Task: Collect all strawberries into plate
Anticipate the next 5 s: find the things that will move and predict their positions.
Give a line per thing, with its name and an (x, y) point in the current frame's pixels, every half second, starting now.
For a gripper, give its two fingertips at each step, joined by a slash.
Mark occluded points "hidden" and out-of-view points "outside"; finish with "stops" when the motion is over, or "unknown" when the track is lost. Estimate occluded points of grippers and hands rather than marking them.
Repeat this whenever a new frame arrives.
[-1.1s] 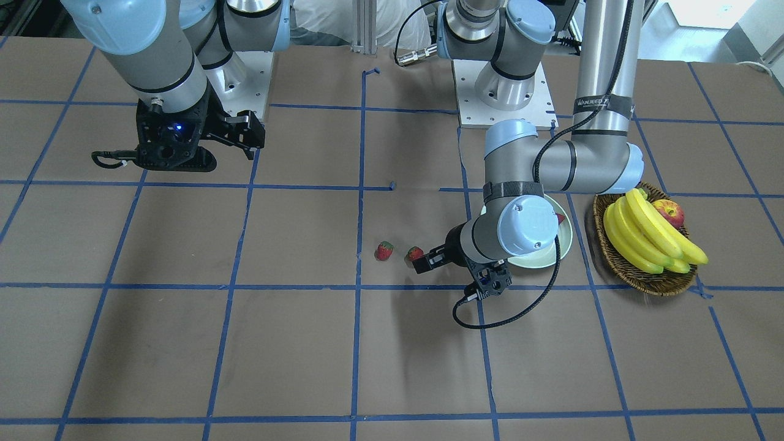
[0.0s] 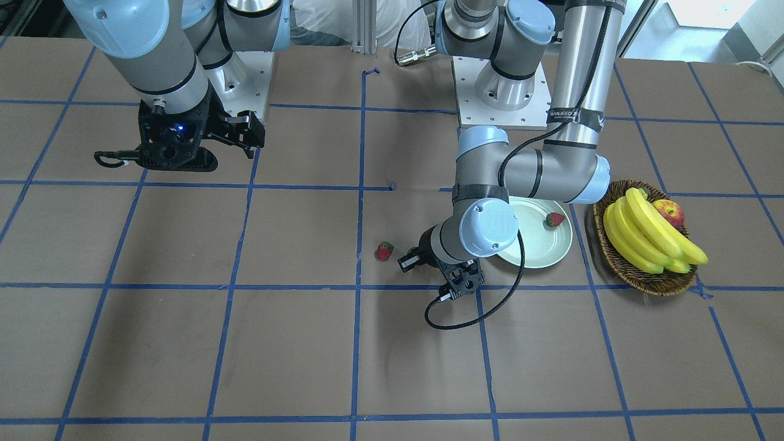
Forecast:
robot's left gripper: (424, 251)/(405, 262) (433, 257)/(420, 263) (473, 253)/(458, 256) (526, 235)/(511, 235) (541, 230)/(515, 228) (547, 241)/(503, 238) (500, 254)/(456, 247) (453, 258)/(411, 245) (425, 256)/(386, 239) (411, 254)/(375, 238) (400, 257)/(373, 245)

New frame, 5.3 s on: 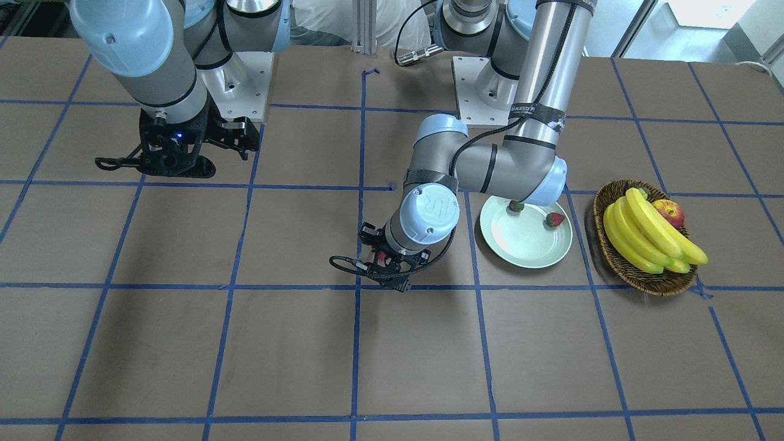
red strawberry: (382, 256) hidden hidden hidden hidden hidden hidden hidden hidden hidden (534, 205)
robot's left gripper: (397, 257)/(374, 247) (393, 256)/(380, 250) (413, 258)/(400, 252) (470, 246)/(457, 238) (511, 238)/(499, 230) (527, 230)/(515, 220) (540, 244)/(501, 223) (525, 242)/(477, 238) (517, 191)/(462, 190) (522, 145)/(466, 145) (524, 133)/(467, 134)

